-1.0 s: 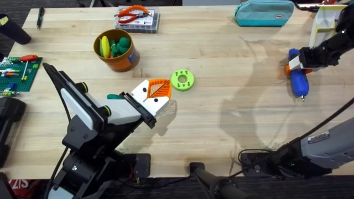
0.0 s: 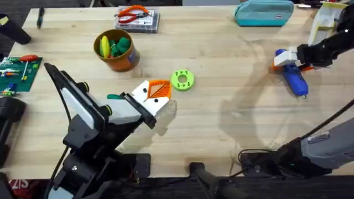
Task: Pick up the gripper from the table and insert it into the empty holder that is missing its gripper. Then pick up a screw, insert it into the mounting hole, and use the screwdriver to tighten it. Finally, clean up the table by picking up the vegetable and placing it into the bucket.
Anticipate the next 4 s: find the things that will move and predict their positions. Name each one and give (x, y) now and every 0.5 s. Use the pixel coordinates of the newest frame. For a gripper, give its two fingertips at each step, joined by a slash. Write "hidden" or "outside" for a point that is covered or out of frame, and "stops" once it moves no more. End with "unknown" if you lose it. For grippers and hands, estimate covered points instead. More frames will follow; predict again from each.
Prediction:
right gripper: (272, 69)/(298, 70) (269, 69)/(293, 69) (265, 69)/(288, 67) (264, 69)/(286, 67) (265, 72)/(288, 68) (268, 75)/(292, 69) (271, 73)/(293, 68) (272, 70)/(290, 67) (274, 68)/(287, 65)

